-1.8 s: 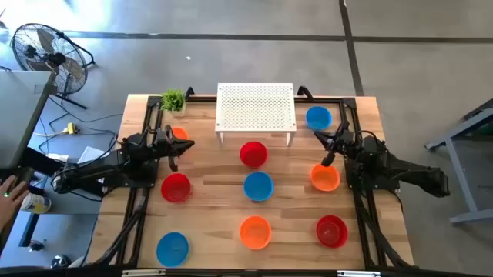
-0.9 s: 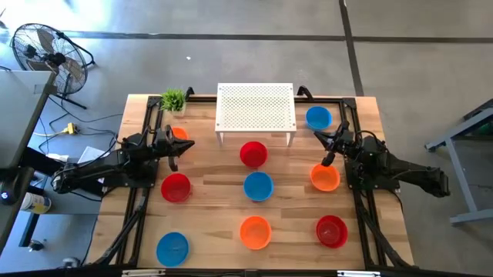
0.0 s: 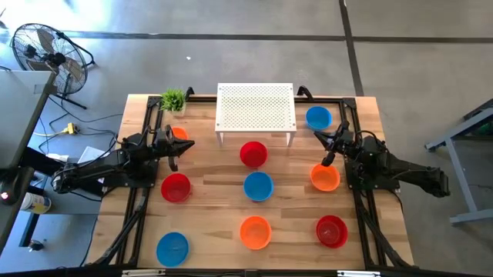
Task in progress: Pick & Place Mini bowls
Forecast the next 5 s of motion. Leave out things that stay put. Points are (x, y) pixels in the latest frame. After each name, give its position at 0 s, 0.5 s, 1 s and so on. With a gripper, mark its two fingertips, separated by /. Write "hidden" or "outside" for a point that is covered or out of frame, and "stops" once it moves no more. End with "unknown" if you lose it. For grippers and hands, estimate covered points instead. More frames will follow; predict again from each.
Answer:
robot's left gripper: (195, 144)/(195, 144) (195, 144)/(195, 144) (194, 159)/(194, 159) (199, 156)/(199, 156) (201, 152)/(201, 152) (201, 151)/(201, 151) (199, 154)/(199, 154) (192, 165)/(192, 165) (189, 177)/(189, 177) (173, 189)/(173, 189) (176, 197)/(179, 203)

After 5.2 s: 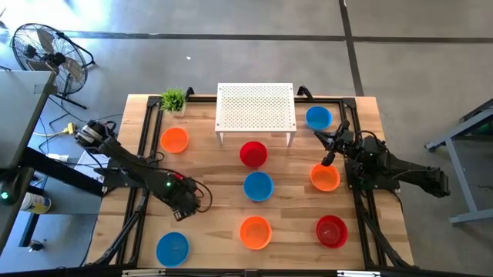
red mini bowl: (176, 188) (176, 188) (180, 185) (202, 148) (220, 114) (235, 93) stops
robot's left gripper: (177, 194)/(180, 201) (179, 196)/(182, 202) (186, 197)/(186, 197) (207, 162)/(207, 163) (230, 120)/(230, 120) (237, 101)/(237, 101) (236, 101)/(236, 102) (232, 98)/(233, 103) (227, 102)/(227, 103) (223, 122)/(223, 122) (231, 144)/(231, 145)

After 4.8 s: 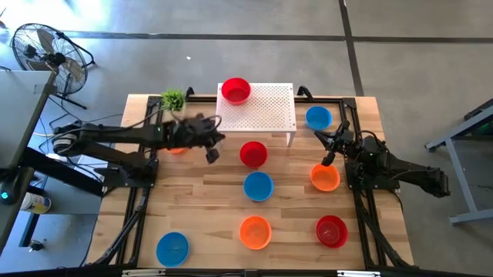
blue mini bowl: (258, 186) (258, 186) (258, 186) (258, 186) (258, 186) (258, 186) (258, 186) (258, 186) (258, 186) (258, 186) (252, 178)
robot's left gripper: (226, 136)/(226, 136) (225, 146)/(225, 146) (216, 145)/(217, 146) (216, 144)/(217, 145) (216, 143)/(217, 144) (217, 144)/(217, 145) (217, 148)/(217, 148) (217, 148)/(217, 149) (217, 149)/(217, 149) (217, 152)/(217, 153) (217, 153)/(217, 153)
robot's right gripper: (315, 132)/(315, 132) (315, 132)/(315, 132) (317, 129)/(317, 129) (330, 118)/(330, 118) (325, 126)/(326, 126) (301, 154)/(305, 150) (292, 168)/(294, 163) (284, 178)/(284, 170) (273, 198)/(269, 192) (268, 197)/(267, 195) (258, 191)/(258, 191)

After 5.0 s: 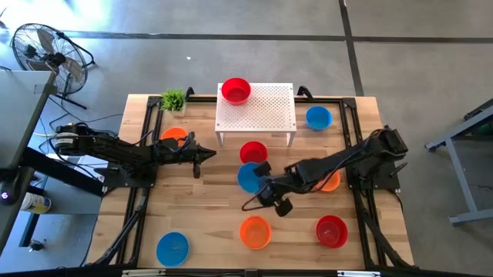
blue mini bowl: (252, 178) (240, 124) (238, 113) stops
orange mini bowl: (325, 177) (325, 177) (325, 177) (325, 177) (325, 177) (325, 177) (325, 177) (325, 177) (325, 177) (324, 177) (300, 174)
robot's right gripper: (258, 191)/(258, 191) (243, 139)/(243, 139) (242, 128)/(242, 128) (241, 128)/(241, 127) (240, 126)/(239, 120) (247, 138)/(246, 133) (251, 153)/(251, 152) (288, 163)/(290, 159) (309, 177)/(316, 172) (303, 182)/(310, 179) (288, 187)/(289, 185)

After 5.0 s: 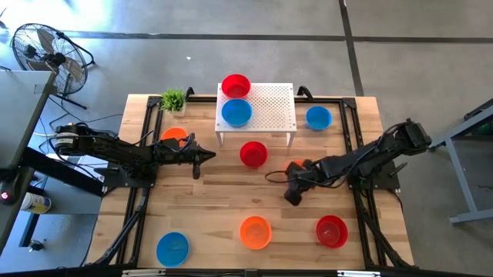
orange mini bowl: (300, 174) (293, 174) (293, 172) (290, 170) (287, 142) (278, 104) (273, 92) (272, 93) (270, 94) (269, 96) (267, 98)
robot's right gripper: (288, 187)/(289, 185) (287, 180)/(292, 171) (302, 173)/(308, 170) (301, 172)/(301, 172) (293, 134)/(293, 134) (280, 88)/(280, 88) (279, 85)/(279, 85) (278, 85)/(279, 85) (278, 88)/(278, 87) (275, 88)/(275, 88) (273, 90)/(273, 90)

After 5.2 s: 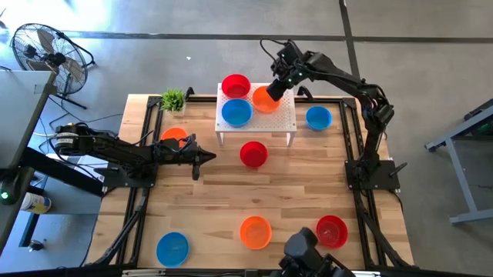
robot's left gripper: (217, 156)/(217, 157) (217, 156)/(217, 157) (217, 156)/(217, 157) (216, 155)/(216, 156) (216, 152)/(216, 152) (205, 142)/(205, 143) (187, 139)/(187, 140) (183, 149)/(186, 151) (180, 144)/(185, 149) (186, 149)/(188, 151) (190, 153)/(191, 153)
robot's right gripper: (272, 89)/(274, 87) (268, 83)/(269, 80) (255, 95)/(255, 95) (275, 112)/(275, 111) (290, 131)/(290, 130) (293, 132)/(293, 132) (294, 136)/(294, 136) (296, 135)/(296, 135) (297, 134)/(297, 134) stops

